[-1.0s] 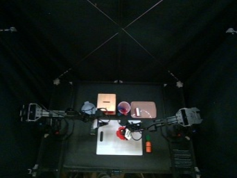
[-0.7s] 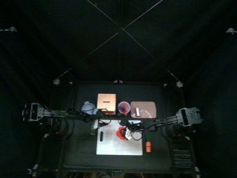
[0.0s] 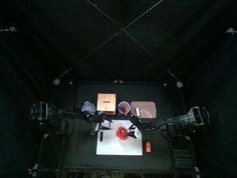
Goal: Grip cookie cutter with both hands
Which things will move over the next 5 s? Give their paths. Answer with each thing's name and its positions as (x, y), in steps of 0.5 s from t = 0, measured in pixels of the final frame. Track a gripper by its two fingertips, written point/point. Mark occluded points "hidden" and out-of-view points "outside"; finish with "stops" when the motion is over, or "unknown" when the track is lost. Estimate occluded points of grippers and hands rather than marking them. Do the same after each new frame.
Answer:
left gripper: (111, 129)/(112, 122) (113, 128)/(114, 121) (114, 129)/(116, 122) (115, 129)/(117, 123) (116, 129)/(118, 123) (116, 129)/(118, 123) (116, 129)/(118, 123) (116, 129)/(118, 123) (117, 130)/(119, 123) (119, 130)/(121, 124) (119, 130)/(121, 125)
right gripper: (126, 134)/(128, 129) (127, 132)/(129, 126) (128, 129)/(129, 123) (129, 129)/(130, 123) (128, 133)/(130, 127) (128, 130)/(129, 124) (127, 126)/(129, 120) (127, 127)/(130, 121) (126, 131)/(130, 126) (124, 133)/(129, 128) (123, 135)/(127, 130)

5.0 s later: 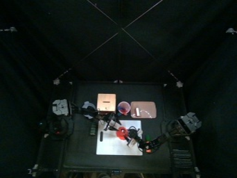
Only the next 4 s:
left gripper: (119, 130)/(121, 125) (120, 131)/(123, 126) (121, 132)/(124, 128) (121, 133)/(124, 128) stops

